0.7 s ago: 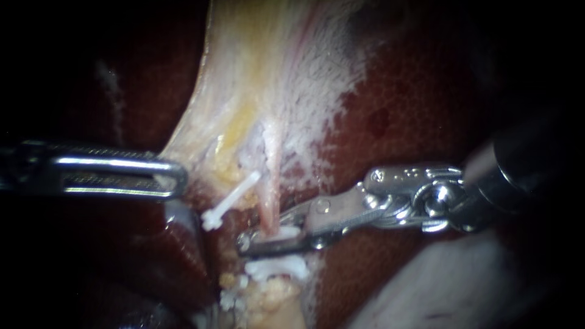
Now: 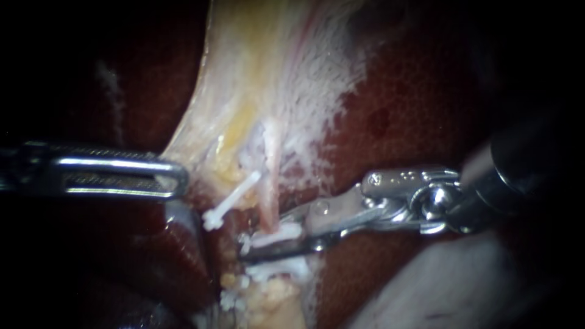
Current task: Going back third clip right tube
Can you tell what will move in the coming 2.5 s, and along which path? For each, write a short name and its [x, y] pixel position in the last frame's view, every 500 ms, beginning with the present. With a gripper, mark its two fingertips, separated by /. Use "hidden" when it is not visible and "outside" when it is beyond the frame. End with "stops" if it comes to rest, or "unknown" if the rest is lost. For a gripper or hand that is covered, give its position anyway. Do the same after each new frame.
white surgical clip: [271, 237] [273, 231] [275, 225] [277, 221] [280, 218] [283, 219]
left gripper: [186, 173]/[184, 188] [185, 171]/[182, 187] [183, 169]/[180, 186] [185, 165]/[183, 181] [200, 168]/[198, 184] [217, 175]/[214, 192]
right gripper: [242, 239]/[241, 259] [278, 208]/[280, 249] [313, 178]/[319, 240] [336, 167]/[341, 234] [349, 164]/[353, 233] [349, 167]/[353, 236]

